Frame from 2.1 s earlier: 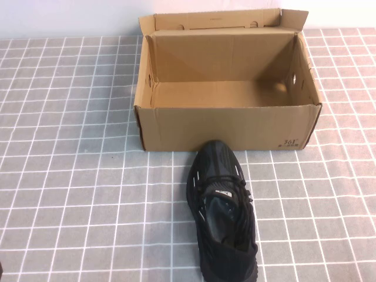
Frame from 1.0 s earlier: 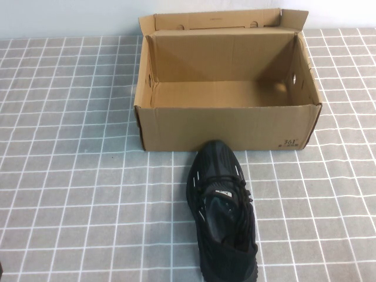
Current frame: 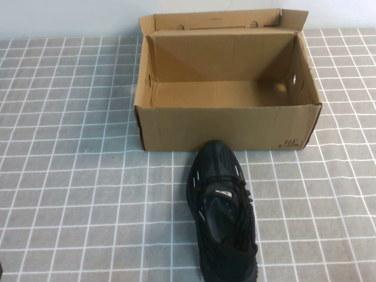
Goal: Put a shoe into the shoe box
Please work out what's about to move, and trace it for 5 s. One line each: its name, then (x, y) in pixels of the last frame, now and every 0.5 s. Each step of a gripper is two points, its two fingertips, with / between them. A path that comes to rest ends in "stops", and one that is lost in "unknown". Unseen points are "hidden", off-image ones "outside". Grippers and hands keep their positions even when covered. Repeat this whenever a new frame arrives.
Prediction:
robot's right gripper: outside outside outside outside outside outside outside outside (348, 176)/(348, 176) (223, 204)/(227, 195) (217, 204)/(222, 177)

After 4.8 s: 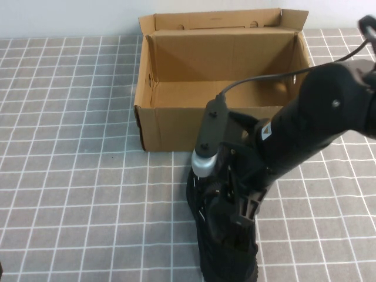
black sneaker: (223, 213) (223, 213) (223, 213) (223, 213) (223, 214) (231, 209) (232, 179) (226, 168) (220, 170) (208, 157) (198, 141)
robot's left gripper: outside outside outside outside outside outside outside outside outside outside (21, 171)/(21, 171)
robot's right gripper: (213, 212)/(220, 184) (219, 197)/(224, 173) (218, 199)/(223, 176) (219, 201)/(223, 184) (223, 199)/(223, 197) (227, 187)/(227, 186) (234, 127)/(235, 127) (222, 112)/(222, 111) (218, 112)/(218, 112) (205, 104)/(205, 103) (203, 86)/(204, 86)

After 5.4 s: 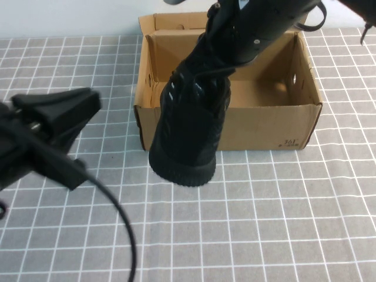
black sneaker: (191, 125) (209, 111) (218, 103) (216, 99) (221, 92) (226, 86) (219, 88) (211, 85) (218, 64) (225, 44) (228, 37)
robot's left gripper: (93, 100)/(93, 100) (181, 91)/(187, 97) (182, 93)/(218, 129) (190, 83)/(225, 114) (189, 90)/(215, 113) (185, 96)/(193, 103) (190, 102)/(192, 104) (187, 103)/(188, 103) (196, 58)/(197, 59) (192, 8)/(193, 9) (208, 23)/(209, 24)
robot's right gripper: (200, 73)/(201, 73) (226, 61)/(227, 60) (228, 60)/(229, 59) (226, 60)/(226, 60) (222, 62)/(223, 62) (219, 64)/(219, 64) (218, 69)/(219, 68) (217, 67)/(230, 61) (258, 15)/(259, 14) (334, 60)/(334, 60) outside

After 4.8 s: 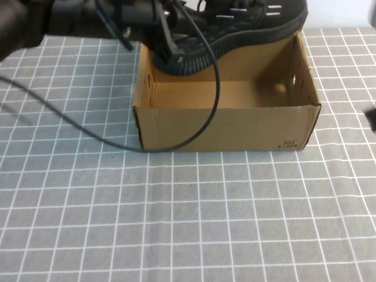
black sneaker: (229, 32) (227, 45) (225, 57) (223, 69) (221, 74) (218, 79) (217, 83) (215, 90) stops
robot's left gripper: (200, 22)/(201, 23) (203, 38)/(203, 39) (201, 54)/(201, 55) (199, 60)/(200, 61) (199, 68)/(199, 69) (196, 72)/(196, 73) (194, 56)/(200, 68) (183, 36)/(200, 40) (175, 47)/(195, 53) (162, 74)/(178, 81) (159, 77)/(175, 83)

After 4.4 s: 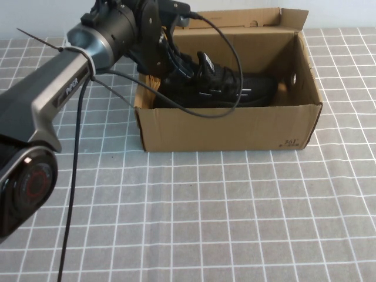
robot's left gripper: (164, 72)/(181, 78) (158, 75)/(175, 82) (162, 74)/(177, 79) (162, 63)/(178, 68) (161, 76)/(176, 82) (174, 70)/(174, 70) (181, 60)/(181, 60) (173, 64)/(191, 71) (194, 43)/(217, 46) (206, 65)/(227, 67) (208, 69)/(228, 72)

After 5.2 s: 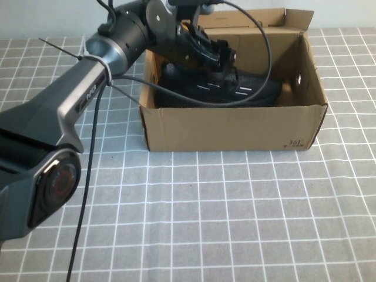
black sneaker: (217, 88) (218, 89) (218, 89) (219, 89) (223, 90) (227, 90) stops
brown cardboard shoe box: (233, 83) (233, 83) (233, 83) (233, 83) (236, 83) (239, 83) stops
robot's left gripper: (208, 60)/(228, 63) (195, 48)/(216, 54) (202, 56)/(223, 61) (207, 75)/(224, 78) (210, 75)/(227, 78) (231, 77)/(231, 77) (236, 59)/(236, 59) (237, 48)/(237, 49) (224, 31)/(241, 41) (190, 17)/(200, 20) (164, 31)/(164, 31)

